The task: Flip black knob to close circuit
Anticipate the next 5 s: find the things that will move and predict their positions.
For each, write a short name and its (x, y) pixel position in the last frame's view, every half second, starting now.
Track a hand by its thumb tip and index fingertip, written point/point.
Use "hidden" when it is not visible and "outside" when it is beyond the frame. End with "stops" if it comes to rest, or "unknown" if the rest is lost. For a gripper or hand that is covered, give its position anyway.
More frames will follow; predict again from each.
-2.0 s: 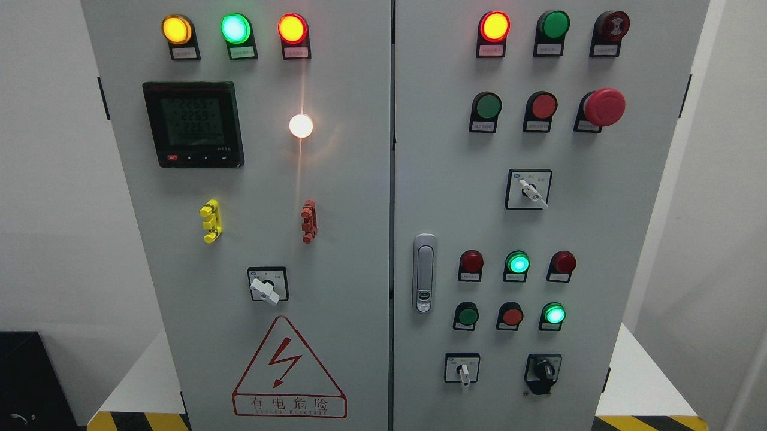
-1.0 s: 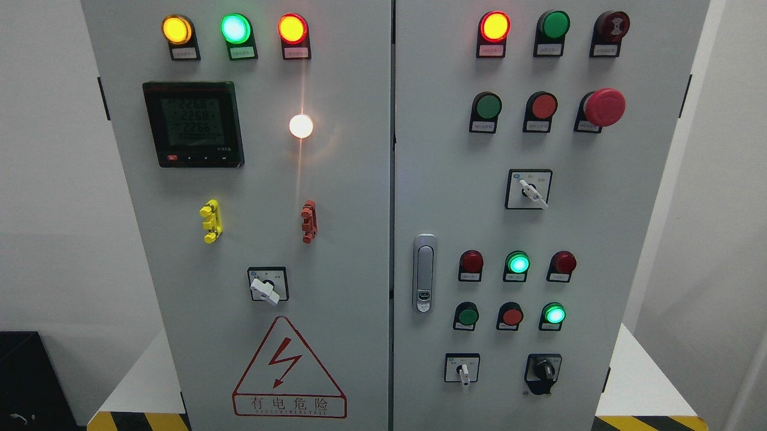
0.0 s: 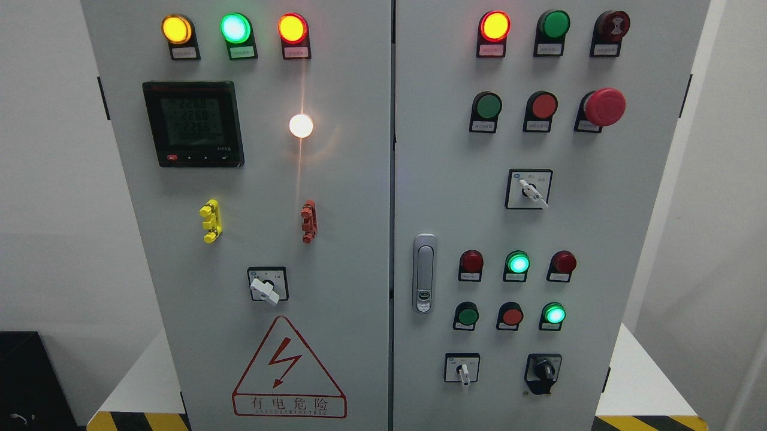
grey robot hand: outside outside outside outside outside outside outside (519, 406)/(575, 394) (523, 396)/(579, 386) (526, 391)/(583, 381) (529, 388)/(586, 377)

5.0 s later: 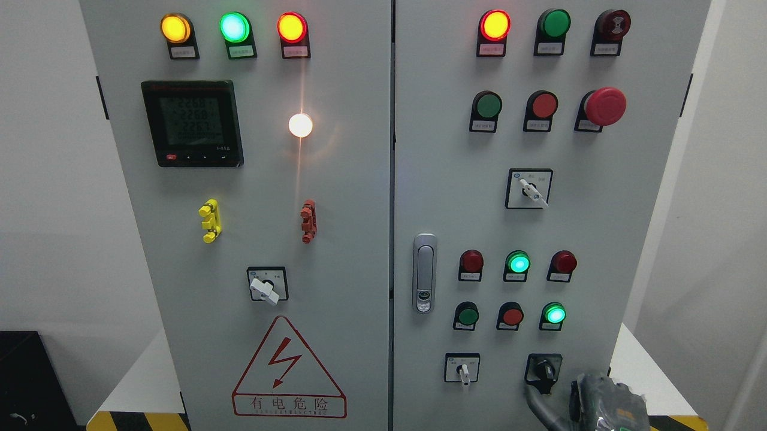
grey robot hand: (529, 388)/(586, 377) (533, 387)/(589, 377) (535, 387)/(592, 378) (540, 389)/(596, 380) (546, 390)/(602, 379) (551, 390)/(606, 378) (552, 390)/(608, 376) (551, 389)/(608, 375) (550, 388)/(608, 374) (543, 383)/(602, 372) (536, 388)/(593, 378)

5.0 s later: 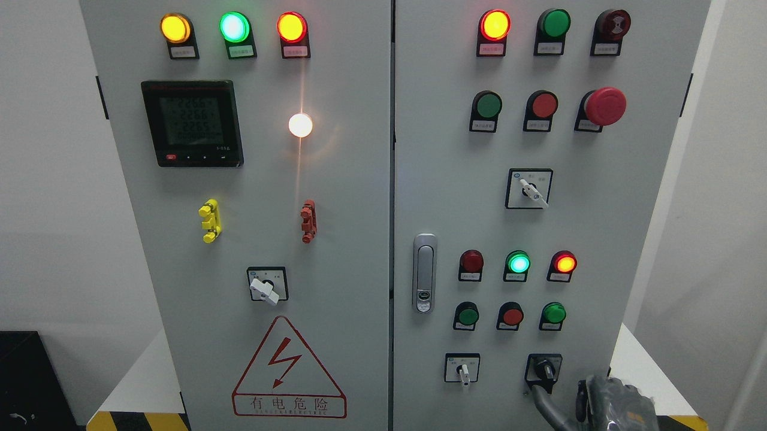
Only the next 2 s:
grey robot hand: (536, 388)/(593, 378) (547, 401)/(599, 396) (542, 421)/(582, 418) outside outside

